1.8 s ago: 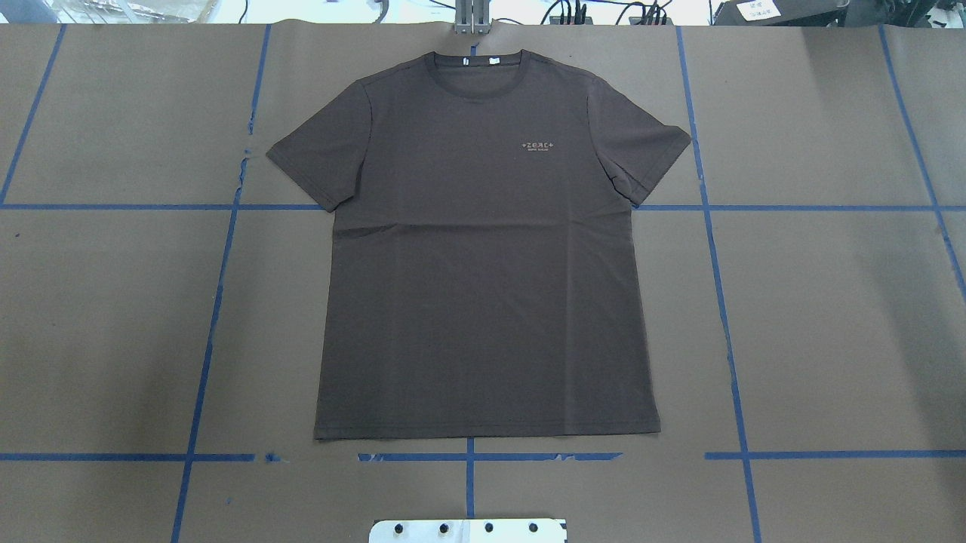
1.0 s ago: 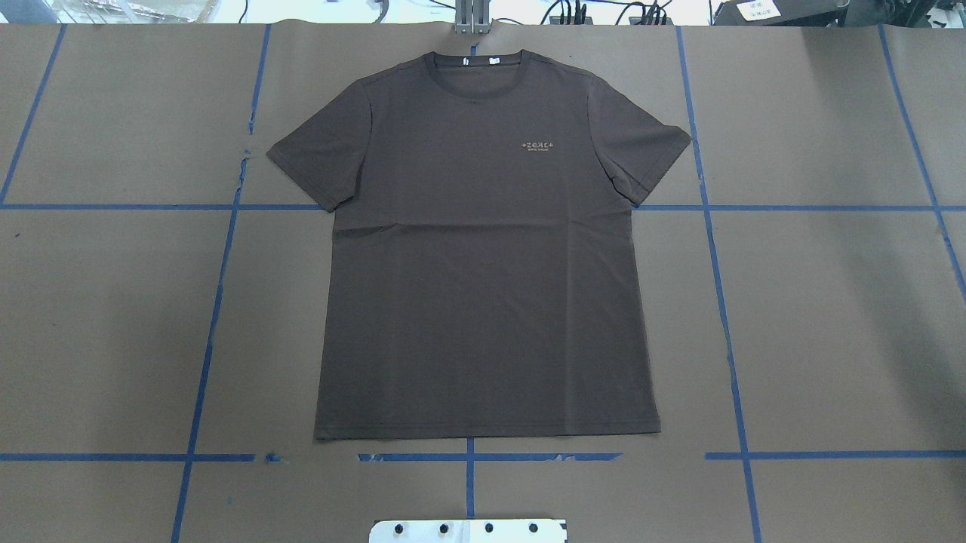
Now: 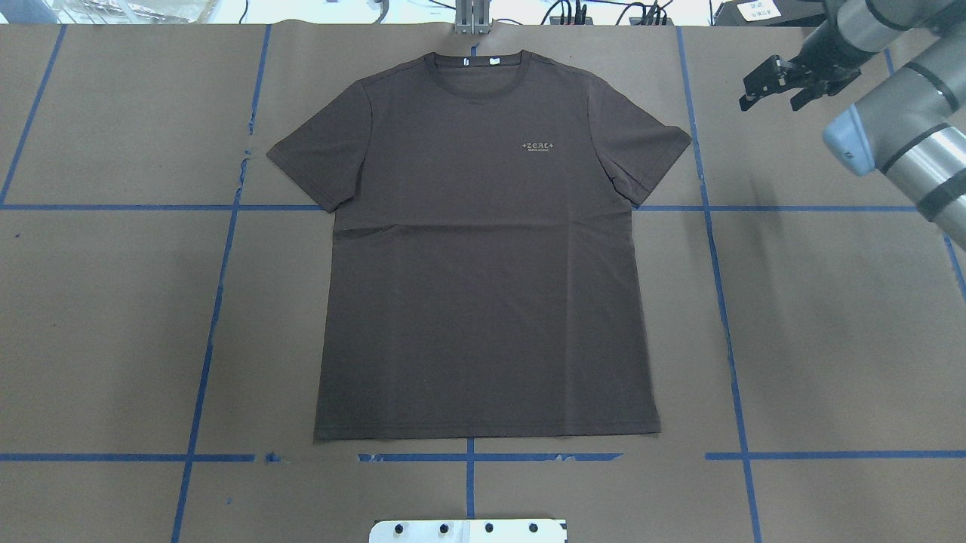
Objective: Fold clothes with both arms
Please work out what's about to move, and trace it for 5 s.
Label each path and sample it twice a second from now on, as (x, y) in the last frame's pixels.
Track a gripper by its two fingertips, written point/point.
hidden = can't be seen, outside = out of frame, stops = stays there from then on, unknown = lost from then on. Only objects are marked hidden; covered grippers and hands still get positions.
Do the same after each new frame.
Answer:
robot's left gripper: outside outside outside outside outside outside outside outside outside outside outside/(44, 89)
robot's right gripper: (742, 108)/(789, 107) (679, 130)/(725, 125) (654, 138)/(700, 131) (656, 138)/(701, 132) (659, 137)/(693, 132) (669, 133)/(673, 133) (645, 115)/(646, 115) (580, 108)/(581, 108) (539, 116)/(540, 116) (530, 117)/(537, 115) (529, 131)/(575, 129)

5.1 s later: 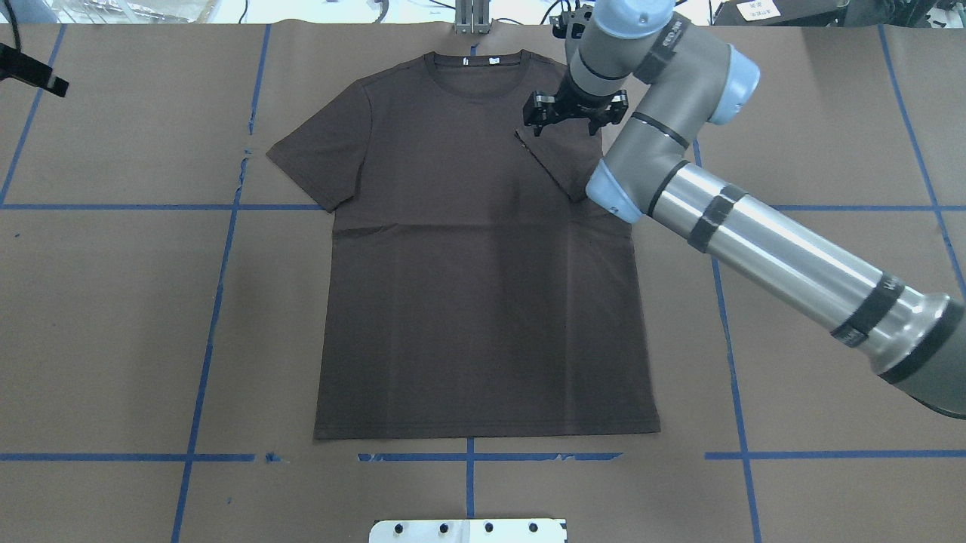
robot's left gripper: (13, 72)/(67, 90) (171, 90)/(224, 92) (243, 109)/(292, 108) (259, 134)/(307, 131) (248, 143)/(295, 140) (251, 147)/(296, 144) (262, 148)/(294, 146) (273, 147)/(289, 146) (286, 144)/(287, 144) (332, 114)/(333, 113) (410, 111)/(410, 111)
robot's right gripper: (539, 133)/(587, 132) (595, 144)/(654, 148) (629, 169)/(689, 173) stops

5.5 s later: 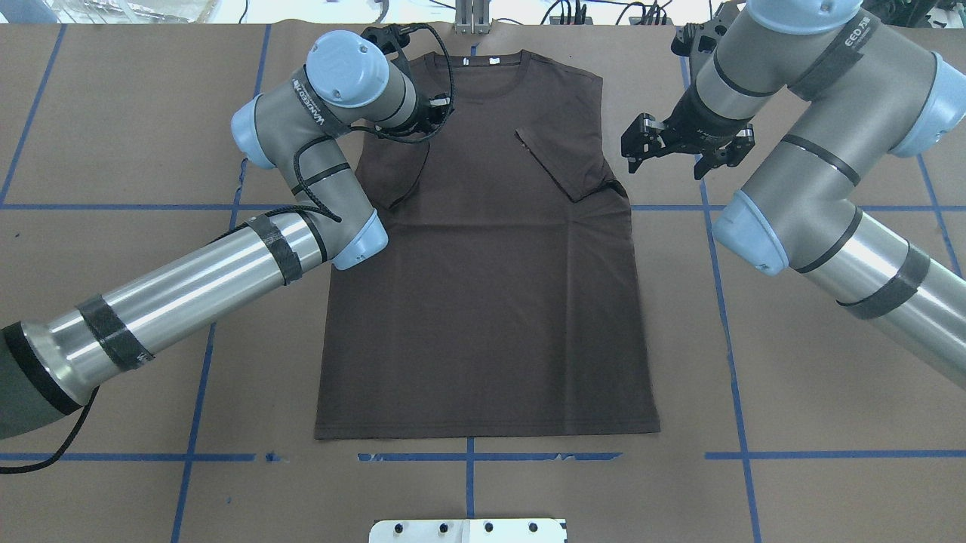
robot's left gripper: (430, 128)/(431, 127) (427, 132)/(455, 123) (379, 169)/(430, 157) (314, 193)/(371, 189) (312, 193)/(370, 189) (312, 191)/(370, 188) (312, 191)/(370, 187) (310, 188)/(368, 185) (305, 194)/(363, 190) (289, 298)/(347, 281) (309, 407)/(363, 379)
robot's right gripper: (632, 169)/(692, 174) (632, 171)/(692, 176) (635, 213)/(695, 221) (640, 318)/(696, 330) (626, 391)/(682, 403) (624, 409)/(680, 419) (627, 417)/(671, 426) (643, 425)/(647, 426) (639, 421)/(641, 422) (632, 407)/(633, 407) (633, 394)/(634, 394)

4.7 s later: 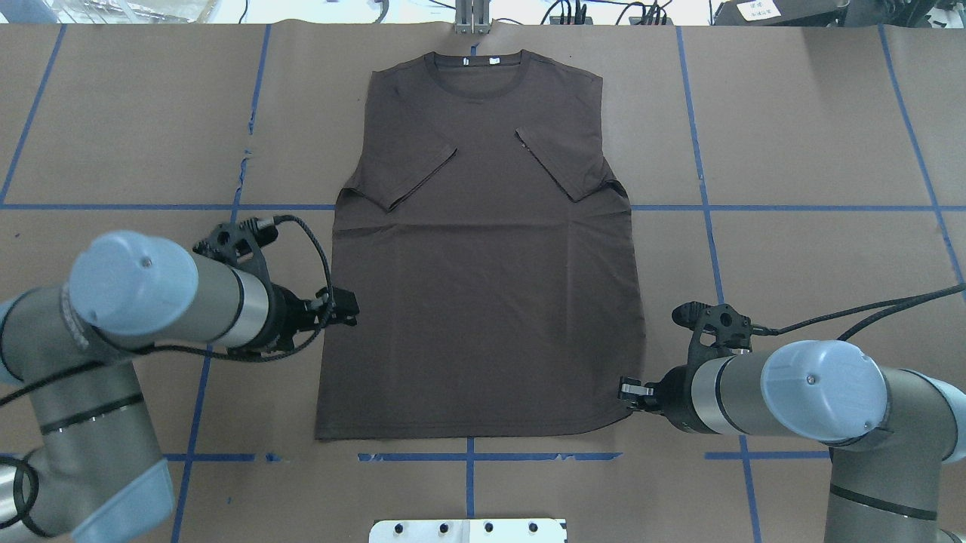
dark brown T-shirt: (483, 255) (483, 255) (483, 255) (483, 255) (483, 255) (483, 255) (483, 255) (483, 255) (483, 260) (481, 315) (480, 359)
robot's left gripper: (296, 342)/(353, 319) (307, 415)/(361, 387) (304, 422)/(357, 394) (296, 434)/(350, 407) (298, 439)/(349, 414) (309, 438)/(344, 420) (319, 436)/(336, 427) (328, 434)/(330, 433) (337, 436)/(338, 435) (331, 508)/(332, 507) outside
robot's right gripper: (631, 402)/(632, 403) (633, 392)/(635, 392) (632, 388)/(634, 389) (629, 386)/(630, 386) (629, 386)/(631, 386) (629, 386)/(630, 386) (630, 386)/(632, 386) (630, 386)/(632, 386) (641, 397)/(643, 398) (667, 469)/(669, 470) (665, 506)/(667, 507)

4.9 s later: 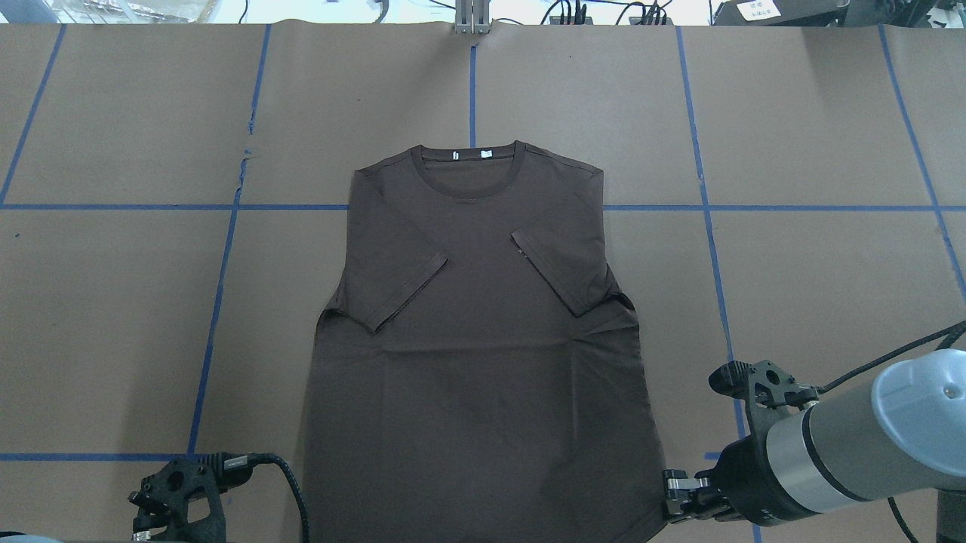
dark brown T-shirt: (480, 362) (479, 341) (481, 294) (481, 272) (478, 262) (475, 254) (476, 247) stops
robot's left gripper: outside (323, 517)/(325, 517) (302, 377)/(303, 376) (316, 279)/(318, 279) (309, 203)/(311, 202) (308, 192)/(309, 192) (324, 180)/(325, 180) (323, 163)/(324, 163) (328, 159)/(329, 159) (319, 160)/(345, 152) (309, 159)/(361, 144)
robot's right gripper: (665, 511)/(667, 511) (656, 422)/(658, 423) (656, 304)/(657, 305) (632, 213)/(633, 214) (622, 171)/(623, 172) (627, 167)/(628, 167) (615, 153)/(616, 154) (615, 139)/(616, 140) (611, 134)/(612, 135) (601, 130)/(623, 142) (590, 161)/(637, 185)

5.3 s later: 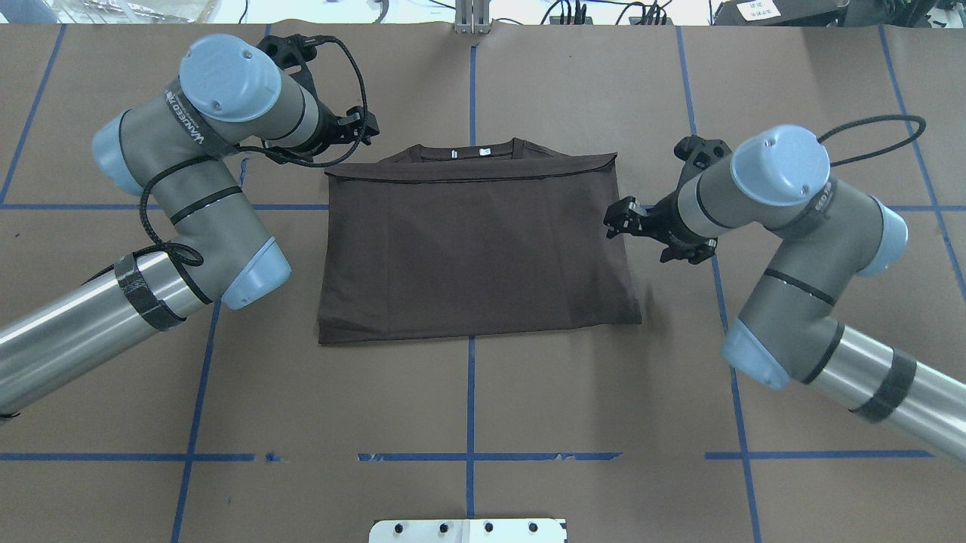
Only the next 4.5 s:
dark brown T-shirt: (477, 244) (477, 244) (477, 244) (481, 267) (516, 336) (524, 361) stops
robot's left gripper: (313, 156)/(366, 141) (315, 156)/(368, 140) (314, 157)/(367, 141) (312, 157)/(365, 142) (310, 158)/(363, 143) (313, 166)/(365, 151) (319, 279)/(370, 252) (339, 362)/(383, 330) (336, 365)/(375, 336) (344, 357)/(361, 345)
robot's right gripper: (609, 231)/(657, 253) (610, 285)/(658, 303) (619, 298)/(638, 305) (618, 344)/(619, 344) (625, 477)/(626, 477) (617, 528)/(634, 531) (588, 425)/(644, 443) (582, 376)/(637, 397) (580, 369)/(635, 391) (579, 368)/(633, 389)

